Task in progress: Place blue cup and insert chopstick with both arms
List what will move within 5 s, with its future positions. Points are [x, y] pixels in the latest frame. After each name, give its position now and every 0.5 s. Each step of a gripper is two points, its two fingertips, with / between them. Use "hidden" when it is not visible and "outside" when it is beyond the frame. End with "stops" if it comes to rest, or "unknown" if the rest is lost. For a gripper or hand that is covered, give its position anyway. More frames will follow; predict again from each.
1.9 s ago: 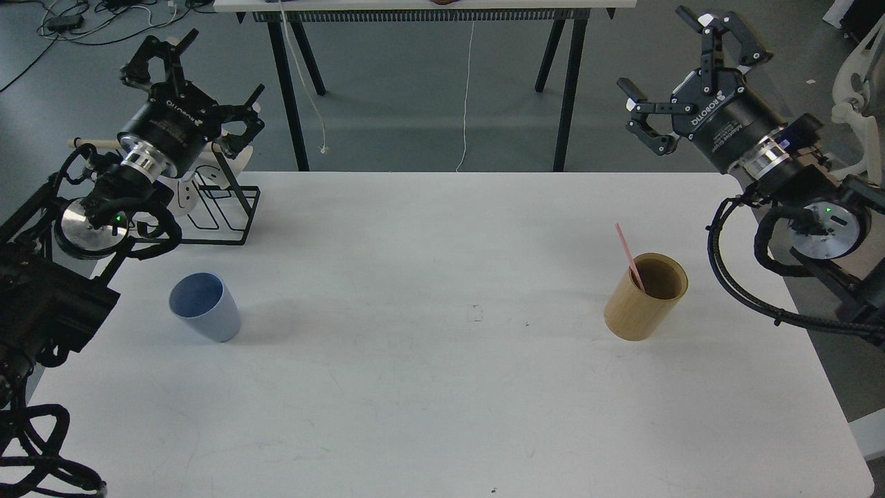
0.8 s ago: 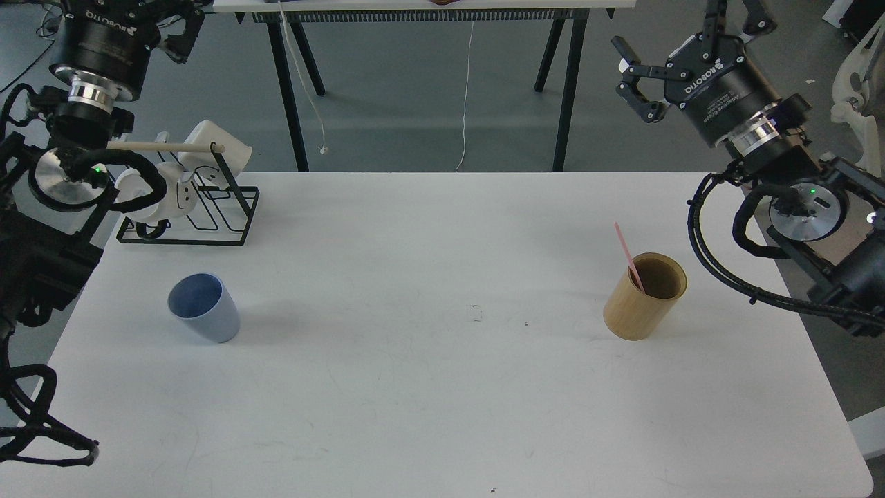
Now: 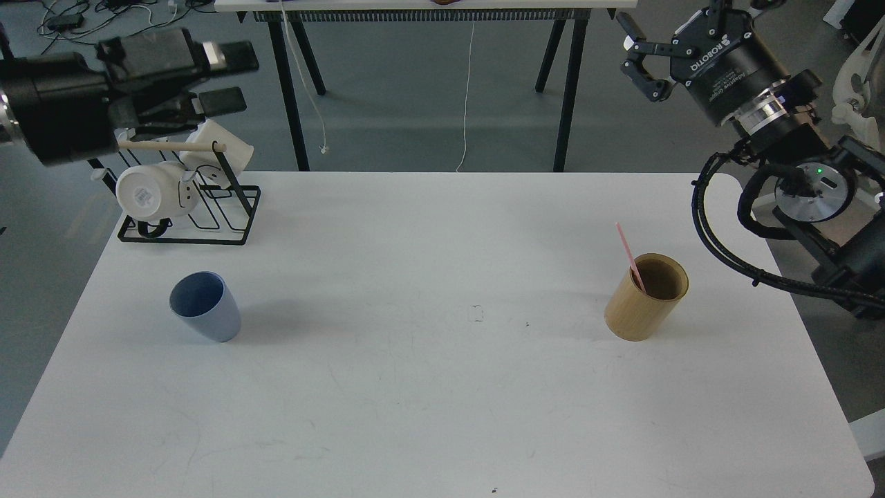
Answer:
blue cup: [206, 307] [206, 307] [206, 307] [206, 307] [206, 307] [206, 307] [216, 303] [282, 273] [394, 286] [454, 304] [465, 311]
robot's left gripper: [256, 86]/[237, 116] [212, 274]/[171, 251] [201, 280]/[158, 255] [206, 288]/[169, 268] [194, 293]/[163, 278] [187, 293]/[174, 287] [182, 291]/[182, 291] [242, 255]/[242, 255] [402, 261]/[402, 261] [450, 282]/[450, 282] [454, 286]/[453, 284]
robot's right gripper: outside/[620, 3] outside/[616, 8] outside/[614, 10] outside/[614, 12] outside/[617, 16] outside/[617, 24] outside/[618, 24] outside/[635, 20] outside/[700, 7] outside/[703, 6] outside

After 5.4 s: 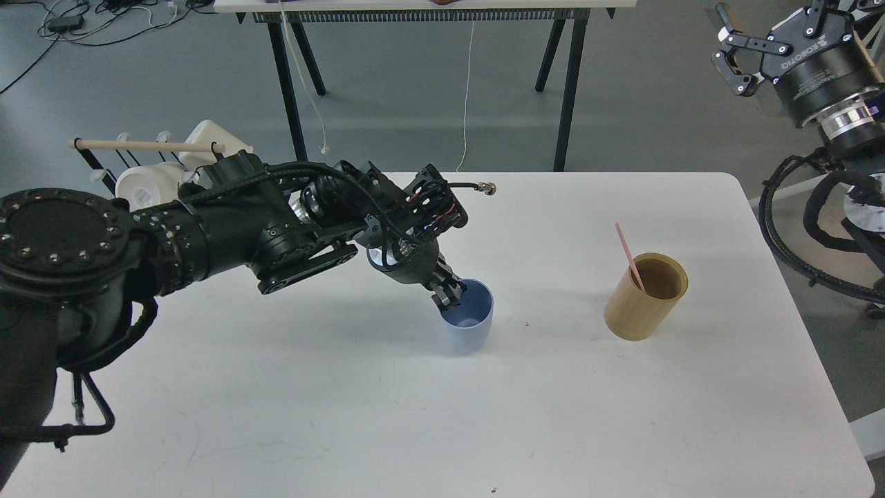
pink chopstick: [636, 271] [636, 271] [636, 271] [636, 271] [636, 271] [636, 271] [636, 271] [636, 271] [636, 271] [635, 269] [649, 248]
robot's left gripper: [458, 290]/[456, 286] [460, 298]/[454, 289] [458, 286]/[432, 256] [465, 179]/[431, 184] outside/[383, 38] [352, 9]/[369, 68] [348, 34]/[364, 91] [344, 42]/[359, 98] [337, 49]/[351, 104] [332, 51]/[346, 106] [331, 55]/[345, 109]
robot's right gripper: outside outside/[708, 14] outside/[688, 22] outside/[661, 42] [637, 188]/[675, 152] [630, 254]/[663, 217] [615, 248]/[642, 219] [604, 243]/[622, 224] [613, 241]/[619, 235] [620, 237]/[620, 236] [636, 215]/[637, 215]

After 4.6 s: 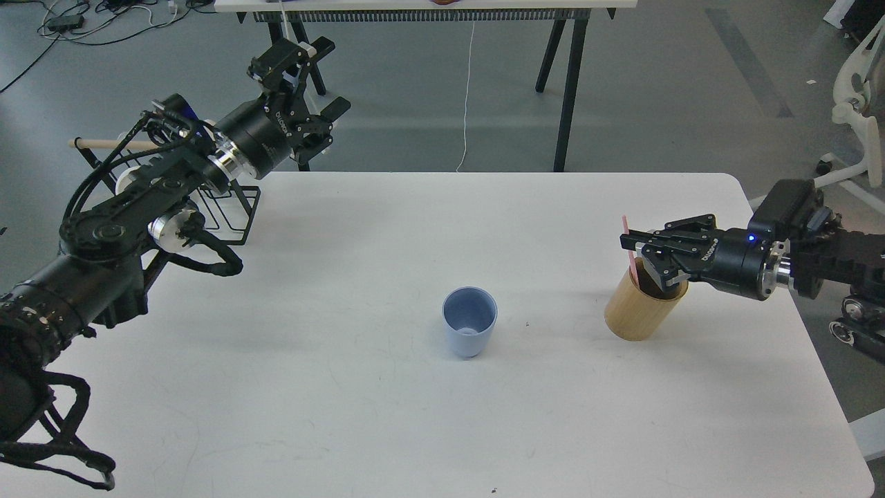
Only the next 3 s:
pink chopstick: [635, 268] [651, 245] [643, 174] [524, 213] [474, 254] [463, 278] [463, 278]
robot's left gripper: [331, 51]/[346, 106] [332, 55]/[347, 109] [337, 61]/[351, 115] [322, 103]/[335, 153] [318, 111]/[331, 161] stops
robot's right gripper: [621, 236]/[621, 236] [639, 210]/[639, 210] [651, 122]/[651, 122] [502, 168]/[502, 168] [467, 210]/[467, 210] [446, 252]/[457, 236] [440, 207]/[470, 179]

